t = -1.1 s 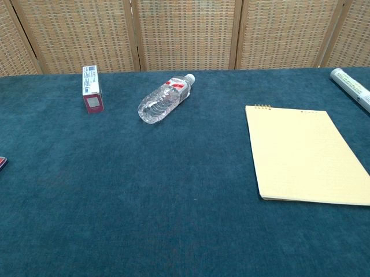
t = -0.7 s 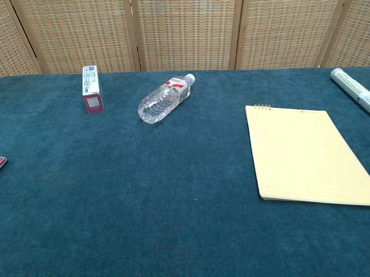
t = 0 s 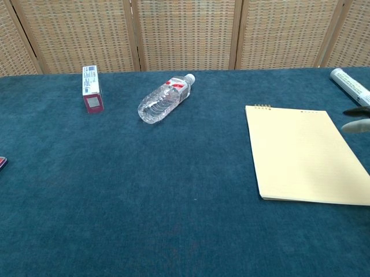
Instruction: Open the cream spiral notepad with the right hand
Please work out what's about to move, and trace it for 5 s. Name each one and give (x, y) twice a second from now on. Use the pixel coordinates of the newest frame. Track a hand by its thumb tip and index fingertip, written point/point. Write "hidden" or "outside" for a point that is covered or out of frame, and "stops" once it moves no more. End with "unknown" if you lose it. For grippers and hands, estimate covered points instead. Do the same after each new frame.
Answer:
cream spiral notepad: (305, 154) (305, 154) (305, 154) (305, 154) (302, 149) (299, 145) (300, 145) (304, 152) (312, 172) (319, 213) (304, 195)
right five-fingered robot hand: (369, 171)/(342, 128) (369, 193)/(322, 150) (369, 210)/(324, 170) (366, 207)/(323, 166) (356, 190)/(321, 150) (344, 172)/(311, 131) (335, 166)/(307, 132) (338, 162)/(329, 150) (353, 171)/(341, 158) outside outside

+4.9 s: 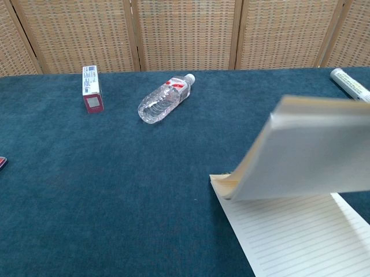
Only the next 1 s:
cream spiral notepad: (306, 199) (290, 171) (267, 164)
right five-fingered robot hand: outside (324, 79)/(320, 68) (306, 80)/(299, 67)

